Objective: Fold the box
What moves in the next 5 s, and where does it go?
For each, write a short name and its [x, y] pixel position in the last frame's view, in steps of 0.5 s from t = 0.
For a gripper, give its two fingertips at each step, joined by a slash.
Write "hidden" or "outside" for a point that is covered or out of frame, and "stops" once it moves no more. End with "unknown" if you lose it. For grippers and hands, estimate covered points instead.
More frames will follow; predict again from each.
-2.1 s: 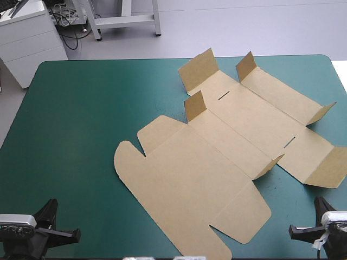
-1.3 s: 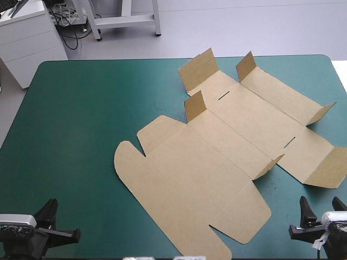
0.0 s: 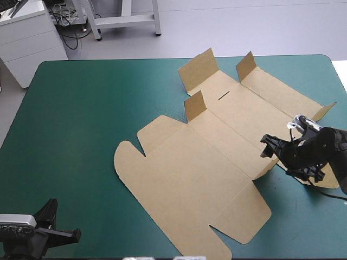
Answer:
brown cardboard box: [229, 152] [229, 153] [228, 155] [219, 163] [216, 166] [204, 168] [186, 163] [180, 164] [181, 167] stops
left gripper: [51, 199]/[56, 199] [51, 199]/[56, 199] [51, 199]/[56, 199] [51, 199]/[56, 199] [53, 199]/[57, 199] [53, 199]/[57, 199] [53, 199]/[57, 199] [53, 199]/[57, 199] [51, 199]/[59, 199] [47, 199]/[63, 199] [41, 198]/[67, 198]
right gripper: [262, 155]/[289, 173] [266, 161]/[282, 172] [269, 167]/[275, 171] [266, 153]/[271, 154] [245, 124]/[248, 121] [220, 120]/[222, 117] [194, 115]/[195, 111] [183, 117]/[184, 113] [193, 118]/[200, 112] [214, 113]/[232, 104] [241, 124]/[268, 113]

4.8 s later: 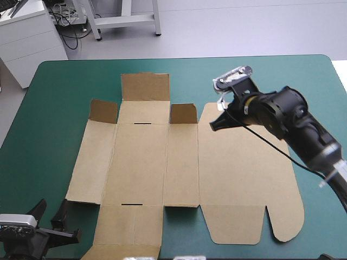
brown cardboard box: [181, 167] [181, 167] [181, 167] [181, 167] [181, 167] [181, 167] [182, 167] [183, 166] [186, 166] [184, 158] [182, 155]
left gripper: [44, 199]/[66, 199] [34, 195]/[69, 195] [23, 158]/[62, 157] [56, 149]/[72, 142] [67, 163]/[82, 158] [75, 175]/[90, 168] [84, 180]/[98, 172] [91, 183]/[107, 175] [98, 179]/[106, 175] [97, 157]/[101, 155] [104, 134]/[107, 131]
right gripper: [228, 110]/[253, 99] [269, 154]/[299, 144] [288, 182]/[318, 172] [287, 195]/[318, 184] stops

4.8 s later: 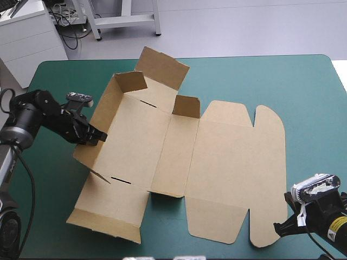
brown cardboard box: [182, 152] [181, 159] [181, 165] [195, 169] [193, 172] stops
left gripper: [95, 144]/[98, 141] [115, 122]/[116, 120] [134, 101]/[135, 98] [156, 96]/[155, 93] [156, 106]/[155, 103] [157, 109]/[157, 106] [160, 110]/[160, 106] [163, 110]/[163, 107] stops
right gripper: [286, 194]/[317, 184] [286, 194]/[317, 184] [286, 194]/[317, 184] [286, 194]/[317, 184] [286, 194]/[317, 184] [286, 194]/[317, 185] [286, 194]/[318, 187] [284, 194]/[316, 188] [280, 171]/[307, 168] [274, 124]/[293, 122] [268, 90]/[277, 90]

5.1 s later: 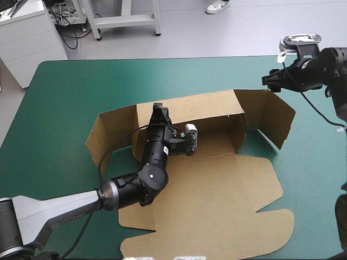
brown cardboard box: [194, 173] [194, 174] [192, 175] [191, 176] [191, 176] [191, 176] [191, 177] [189, 177] [189, 178] [189, 177] [191, 159]
left gripper: [163, 111]/[163, 108] [164, 111]/[164, 108] [164, 111]/[164, 108] [164, 111]/[163, 108] [164, 111]/[163, 108] [164, 111]/[163, 108] [164, 111]/[163, 108] [162, 111]/[162, 108] [164, 117]/[163, 105] [170, 124]/[169, 106] [173, 129]/[172, 110]
right gripper: [269, 88]/[277, 88] [259, 91]/[266, 91] [258, 105]/[265, 106] [253, 125]/[259, 126] [243, 129]/[247, 133] [231, 134]/[235, 140] [226, 132]/[234, 136] [232, 126]/[239, 126] [232, 126]/[237, 125] [232, 125]/[237, 124] [233, 106]/[237, 105]

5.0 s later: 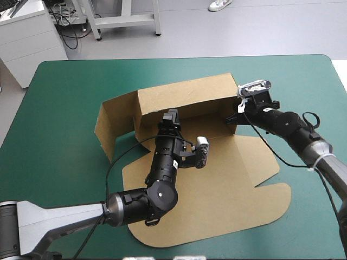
brown cardboard box: [191, 159] [190, 158] [188, 157] [188, 158] [192, 155] [197, 175] [198, 178] [202, 174] [200, 175] stops
left gripper: [173, 129]/[173, 110] [126, 117]/[133, 107] [78, 104]/[93, 104] [43, 132]/[51, 120] [38, 137]/[43, 122] [42, 135]/[44, 120] [44, 134]/[46, 119] stops
right gripper: [233, 106]/[237, 105] [230, 105]/[235, 104] [228, 104]/[233, 103] [228, 103]/[233, 102] [237, 95]/[242, 95] [246, 113]/[251, 113] [243, 116]/[248, 116] [236, 108]/[241, 108] [232, 103]/[241, 102] [235, 95]/[251, 94] [243, 95]/[267, 94]

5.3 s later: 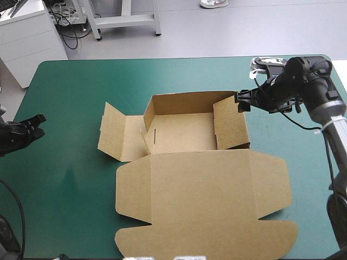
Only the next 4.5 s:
brown cardboard box: [200, 177] [200, 177] [197, 168] [194, 157] [191, 144] [188, 143] [189, 144] [194, 145] [205, 146] [212, 147]
left gripper: [44, 133]/[46, 119] [46, 132]/[46, 118] [49, 131]/[49, 117] [51, 131]/[51, 118] [52, 132]/[53, 121] [67, 129]/[64, 123] [91, 126]/[90, 122] [113, 119]/[113, 114] [129, 110]/[128, 105] [142, 108]/[142, 102]
right gripper: [239, 110]/[267, 109] [227, 129]/[254, 129] [234, 120]/[247, 119] [245, 109]/[251, 109] [258, 99]/[264, 98] [257, 98]/[263, 98] [255, 99]/[261, 99] stops

